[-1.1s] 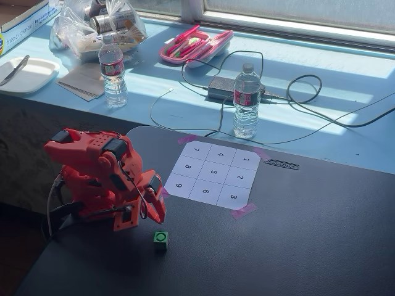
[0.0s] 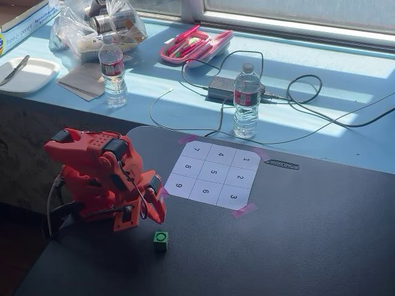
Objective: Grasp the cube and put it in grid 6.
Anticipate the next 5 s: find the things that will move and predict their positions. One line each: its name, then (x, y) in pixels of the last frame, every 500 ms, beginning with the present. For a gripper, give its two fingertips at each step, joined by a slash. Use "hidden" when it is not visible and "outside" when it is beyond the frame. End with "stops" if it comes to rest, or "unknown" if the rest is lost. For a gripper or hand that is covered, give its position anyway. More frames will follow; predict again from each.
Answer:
green cube: (161, 241) (161, 241) (161, 241) (161, 241) (161, 241) (161, 241) (161, 241) (161, 241) (163, 235) (165, 226) hidden
gripper: (166, 222)/(166, 222) (166, 222)/(166, 222) (166, 222)/(166, 222) (165, 220)/(162, 220) (159, 218)/(146, 214) (154, 225)/(133, 217) (158, 241)/(137, 230) (160, 245)/(143, 236) (161, 246)/(154, 242) (179, 222)/(172, 219) (207, 187)/(199, 185)

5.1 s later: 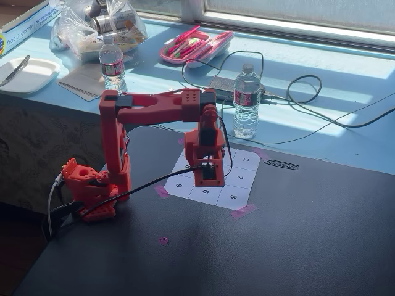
green cube: hidden (206, 177) (206, 185) stops
gripper: (208, 182)/(200, 181) (210, 182)/(202, 181) (210, 189)/(203, 188) (207, 187)/(194, 185) (206, 179)/(180, 177) (210, 188)/(210, 188) (191, 199)/(191, 199) (176, 216)/(176, 216) (171, 219)/(170, 219) stops

